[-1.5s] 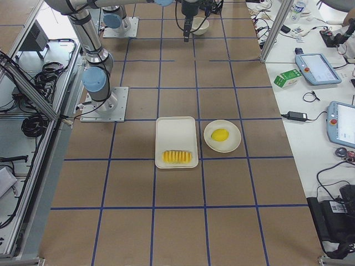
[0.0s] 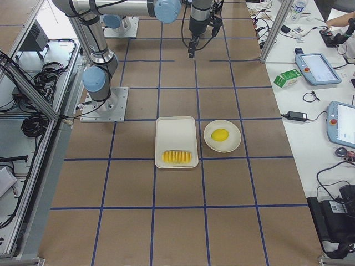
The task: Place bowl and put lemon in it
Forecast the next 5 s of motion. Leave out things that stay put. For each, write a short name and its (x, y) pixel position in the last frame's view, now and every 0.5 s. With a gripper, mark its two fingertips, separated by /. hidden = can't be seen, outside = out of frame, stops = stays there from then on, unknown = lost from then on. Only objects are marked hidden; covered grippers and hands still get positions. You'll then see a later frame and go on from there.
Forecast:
white bowl: (199, 26) (199, 26) (199, 26) (199, 26) (199, 26) (199, 26) (199, 26) (200, 26) (200, 26) (200, 32) (198, 44)
yellow lemon: (220, 135) (220, 135) (220, 135) (220, 135) (220, 135) (220, 135) (220, 135) (221, 135) (221, 135) (221, 125) (222, 109)
right gripper: (191, 58)/(192, 53) (197, 78)/(198, 72) (203, 98)/(205, 92) (209, 115)/(211, 109) (215, 126)/(216, 119) (220, 137)/(220, 130) (223, 142)/(222, 134) (223, 142)/(222, 134) (223, 141)/(222, 133) (224, 132)/(223, 124) (224, 115)/(224, 107)
left gripper: outside outside outside outside outside (199, 25)/(200, 22) (199, 24)/(200, 21) (199, 23)/(200, 21) (199, 22)/(200, 20) (199, 28)/(200, 26) (198, 40)/(198, 38)

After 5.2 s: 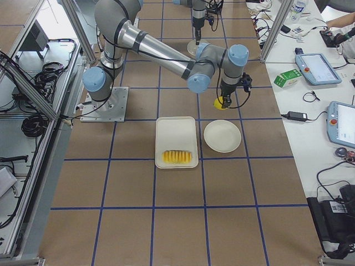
yellow lemon: (222, 103) (218, 85) (214, 67) (209, 55) (203, 47) (201, 47) (200, 48) (198, 50) (197, 53) stops
right gripper: (225, 108)/(224, 101) (220, 89)/(220, 82) (216, 71)/(216, 64) (209, 59)/(211, 53) (204, 51)/(205, 45) (202, 51)/(203, 46) (200, 52)/(201, 46) (198, 54)/(199, 48) (197, 56)/(198, 51) stops

